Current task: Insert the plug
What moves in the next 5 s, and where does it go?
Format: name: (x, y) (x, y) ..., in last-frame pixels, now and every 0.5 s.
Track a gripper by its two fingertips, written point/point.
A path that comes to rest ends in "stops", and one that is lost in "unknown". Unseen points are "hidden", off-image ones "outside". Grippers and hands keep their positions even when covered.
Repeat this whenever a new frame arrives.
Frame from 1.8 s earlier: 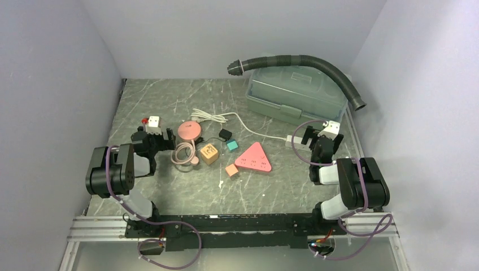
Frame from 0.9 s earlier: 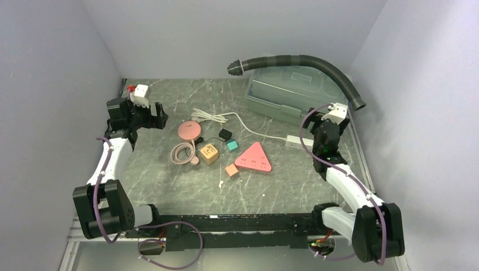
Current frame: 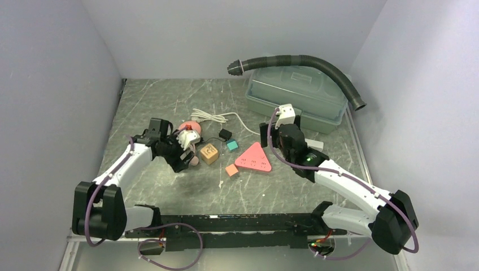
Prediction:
round pink power socket: (189, 131) (188, 129) (196, 137) (202, 151) (202, 161) (203, 171) (197, 176) (186, 175) (183, 176) (181, 173) (178, 173)
robot's left gripper: (179, 153)/(188, 167) (185, 161)/(187, 165) (181, 136)/(181, 136) (182, 147)/(182, 147) (180, 163)/(180, 163) (177, 166)/(177, 166) (161, 140)/(175, 161) (130, 128)/(153, 140) (125, 126)/(149, 135) (130, 127)/(153, 136) (132, 128)/(154, 140)
robot's right gripper: (263, 131)/(285, 126) (261, 130)/(282, 125) (248, 126)/(269, 119) (224, 145)/(235, 126) (209, 172)/(210, 149) (200, 171)/(199, 165) (194, 175)/(195, 170) (184, 175)/(185, 171) (178, 172)/(180, 169) (175, 175)/(178, 170) (176, 174)/(183, 163)

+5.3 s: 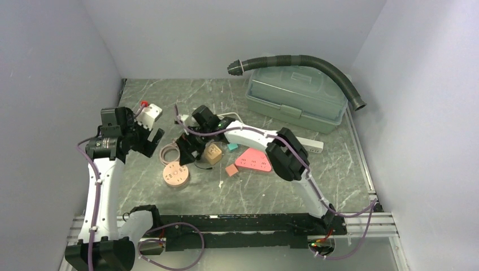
white power strip: (305, 144) (305, 144) (305, 144) (305, 144) (305, 148) (305, 153) (295, 160) (282, 167) (278, 174) (283, 173) (285, 172)
robot's left gripper: (134, 132)/(155, 145) (161, 149)/(173, 163) (171, 134)/(183, 149) (171, 133)/(184, 147) (170, 132)/(183, 148) (167, 131)/(181, 148) (166, 132)/(181, 148) (172, 136)/(185, 152) stops
robot's right gripper: (180, 164)/(189, 152) (227, 135)/(243, 126) (270, 135)/(290, 130) (282, 142)/(302, 137) (282, 142)/(301, 136) (284, 146)/(300, 141) (282, 145)/(288, 144) (275, 138)/(281, 140) (278, 148)/(287, 156) (276, 129)/(293, 135) (252, 129)/(268, 126)

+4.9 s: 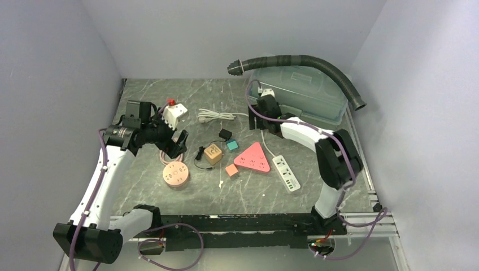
white power strip: (286, 173) (283, 170) (281, 165) (303, 186) (310, 191) (312, 191) (314, 191) (314, 191) (314, 191) (314, 190) (310, 186)
robot's right gripper: (252, 123)/(268, 121) (255, 126)/(255, 126) (267, 113)/(268, 113) (307, 137)/(307, 137) (334, 144)/(334, 144) (320, 135)/(334, 148) (306, 150)/(325, 163) (293, 165)/(314, 173) (289, 155)/(305, 161) (300, 153)/(319, 161) (309, 159)/(310, 160)

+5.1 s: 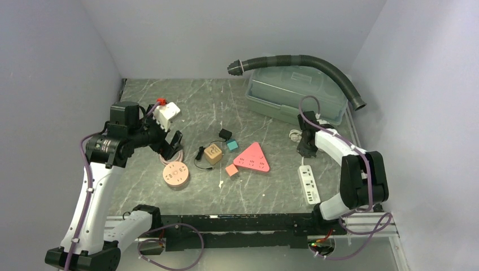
white power strip: (309, 185) (282, 160) (279, 171) (281, 176) (279, 176) (272, 172) stops
robot's left gripper: (166, 128)/(183, 146) (173, 130)/(187, 148) (235, 150)/(233, 174) (276, 169)/(271, 191) (282, 173)/(277, 195) (266, 156)/(262, 176) (258, 143)/(258, 167) (231, 151)/(235, 170) (234, 156)/(237, 170) (236, 156)/(238, 166) (235, 154)/(237, 164)
robot's right gripper: (305, 155)/(305, 155) (289, 132)/(289, 132) (293, 149)/(293, 150) (302, 158)/(302, 158) (304, 165)/(305, 165) (302, 165)/(304, 167) (288, 146)/(306, 157) (263, 141)/(277, 145) (251, 151)/(264, 153) (252, 151)/(263, 152) (255, 154)/(259, 156)

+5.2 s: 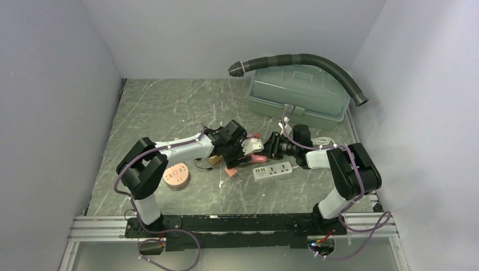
white power strip: (272, 171) (272, 171) (273, 171) (272, 168) (258, 167) (253, 167) stops
pink triangular power strip: (251, 152) (270, 145) (296, 142) (303, 144) (295, 143) (280, 152) (268, 163) (264, 169) stops
robot's left gripper: (234, 152)/(238, 165) (239, 139)/(245, 160) (257, 159)/(261, 178) (260, 166)/(263, 177) (241, 163)/(244, 177) (243, 137)/(248, 158) (245, 140)/(245, 162) (245, 143)/(244, 165) (247, 147)/(245, 168) stops
robot's right gripper: (254, 153)/(258, 154) (273, 138)/(278, 139) (305, 141)/(311, 144) (309, 143)/(315, 147) (301, 141)/(306, 144) (289, 144)/(292, 148) (272, 163)/(275, 168) (272, 164)/(274, 169) stops

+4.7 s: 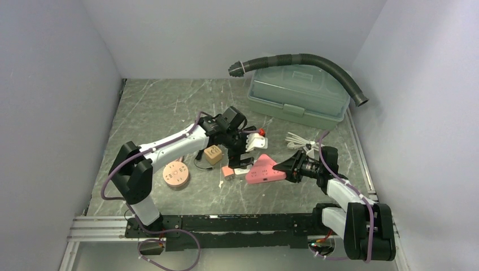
pink triangular power strip: (265, 171) (265, 171) (266, 174) (266, 175) stops
robot's left gripper: (248, 148)/(246, 168) (254, 149)/(251, 169) (263, 148)/(261, 164) (270, 151)/(268, 163) (269, 157)/(269, 160) (262, 160)/(261, 164) (267, 146)/(266, 157) (261, 165)/(259, 172) (263, 163)/(262, 169) (261, 164)/(260, 171) (259, 160)/(258, 169)
robot's right gripper: (274, 167)/(275, 172) (273, 167)/(274, 172) (274, 170)/(276, 174) (275, 173)/(276, 177) (275, 175)/(275, 179) (273, 179)/(274, 183) (274, 178)/(276, 185) (274, 175)/(278, 184) (277, 168)/(285, 181) (288, 156)/(290, 158) (271, 163)/(272, 163)

